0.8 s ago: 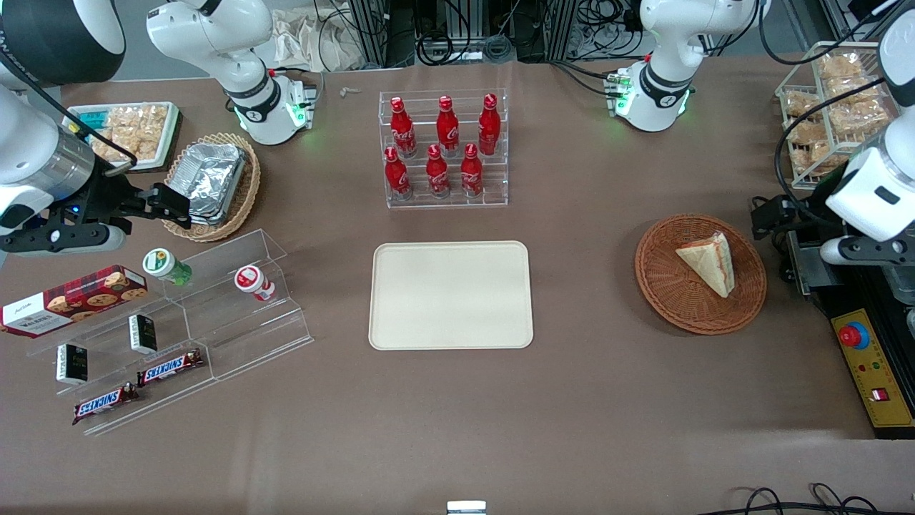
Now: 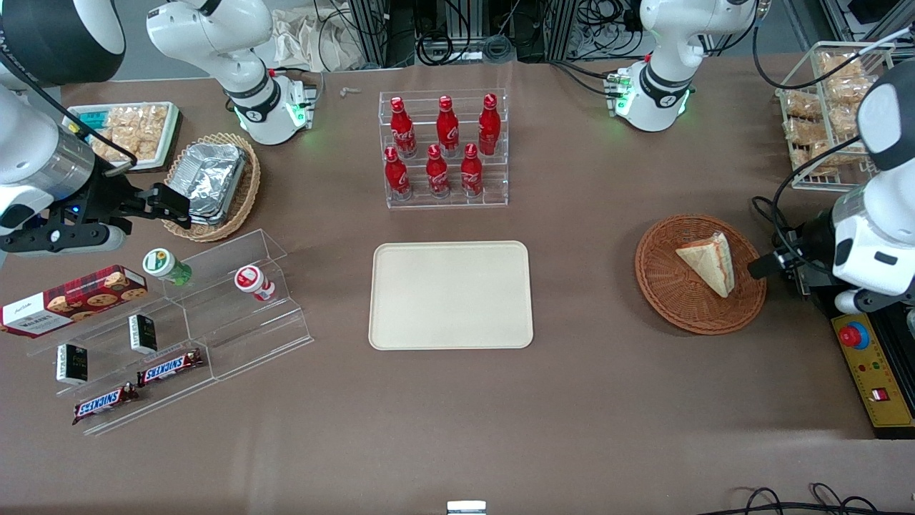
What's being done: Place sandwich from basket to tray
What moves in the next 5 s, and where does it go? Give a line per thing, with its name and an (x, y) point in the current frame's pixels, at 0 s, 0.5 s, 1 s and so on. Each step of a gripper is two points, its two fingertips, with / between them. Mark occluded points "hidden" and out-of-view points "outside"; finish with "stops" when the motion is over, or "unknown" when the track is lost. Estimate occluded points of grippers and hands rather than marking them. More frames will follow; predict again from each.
triangular sandwich: (709, 263) (709, 263) (709, 263) (709, 263) (709, 263) (709, 263) (709, 263) (731, 266) (763, 263) (666, 259) (575, 251)
gripper: (754, 272)/(802, 253) (733, 268)/(764, 242) (717, 259)/(744, 232) (714, 258)/(737, 231) (709, 264)/(731, 238) (701, 267)/(721, 241) (703, 264)/(712, 252) (728, 260)/(734, 253) (761, 252)/(771, 247) (662, 238)/(675, 237) (575, 224)/(587, 223)

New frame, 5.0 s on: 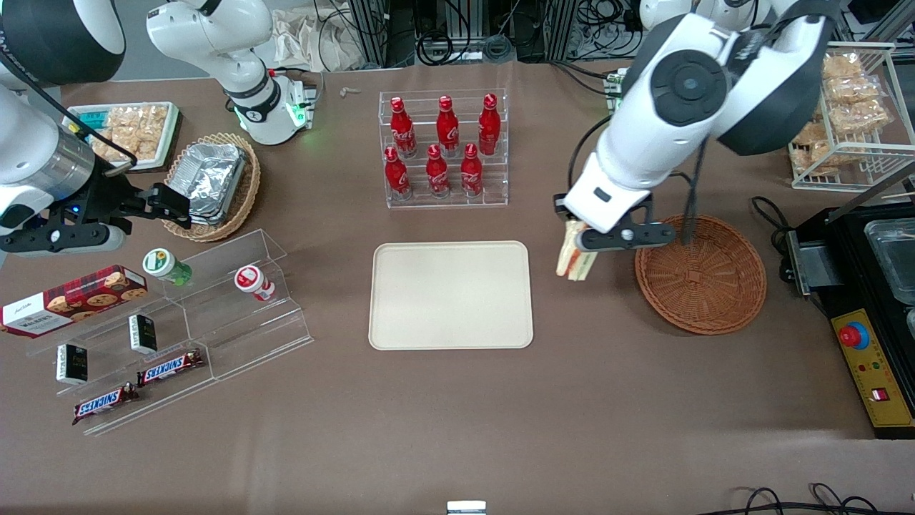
triangular sandwich: (576, 250) (558, 262) (540, 273) (522, 285) (518, 292) (512, 298) (506, 298) stops
gripper: (579, 224)/(590, 222) (536, 229)/(547, 228) (521, 247)/(531, 246) (519, 265)/(528, 262) (517, 275)/(525, 271) (507, 286)/(515, 282) (503, 287)/(511, 284) (498, 289)/(512, 285) (487, 292)/(523, 281) (507, 295)/(547, 282) (577, 290)/(624, 274)

